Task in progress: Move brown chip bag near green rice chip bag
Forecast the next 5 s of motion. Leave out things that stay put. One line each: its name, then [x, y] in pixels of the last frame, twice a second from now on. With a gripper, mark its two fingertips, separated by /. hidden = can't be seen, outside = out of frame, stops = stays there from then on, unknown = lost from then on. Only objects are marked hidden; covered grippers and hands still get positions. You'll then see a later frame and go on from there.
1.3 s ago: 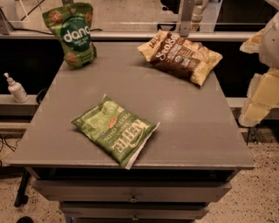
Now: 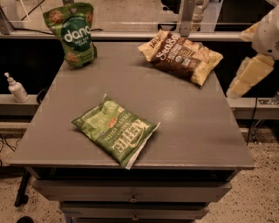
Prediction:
brown chip bag: [180, 57] [180, 57] [180, 57] [180, 57] [180, 57] [177, 58] [172, 58] [169, 53] [166, 46] [160, 41] [155, 38]
robot gripper with yellow fingers: [230, 95]/[240, 37] [219, 85]/[236, 36] [203, 75]/[223, 36] [187, 73]/[208, 38] [180, 72]/[199, 41] [179, 69]/[192, 47] [180, 59]/[186, 50] [181, 49]/[184, 45] [177, 42]/[180, 38] [170, 37]/[173, 33] [163, 34]/[166, 31]

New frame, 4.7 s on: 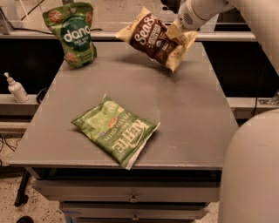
brown chip bag: [157, 39] [153, 37] [146, 35] [137, 32] [129, 34] [124, 38] [124, 41] [123, 43] stops
robot gripper with yellow fingers: [167, 35]/[170, 32] [161, 33]/[164, 30] [153, 31]/[156, 28] [143, 28]/[146, 26] [135, 30]/[138, 28] [127, 35]/[133, 32] [122, 40]/[133, 34] [117, 45]/[134, 36] [105, 49]/[136, 35] [103, 46]/[134, 30] [111, 42]/[140, 25]

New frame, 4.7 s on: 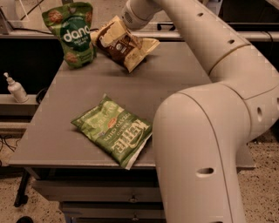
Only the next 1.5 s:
robot gripper with yellow fingers: [102, 44]/[133, 29] [115, 41]/[143, 24] [128, 38]/[153, 19] [136, 35]/[159, 15]

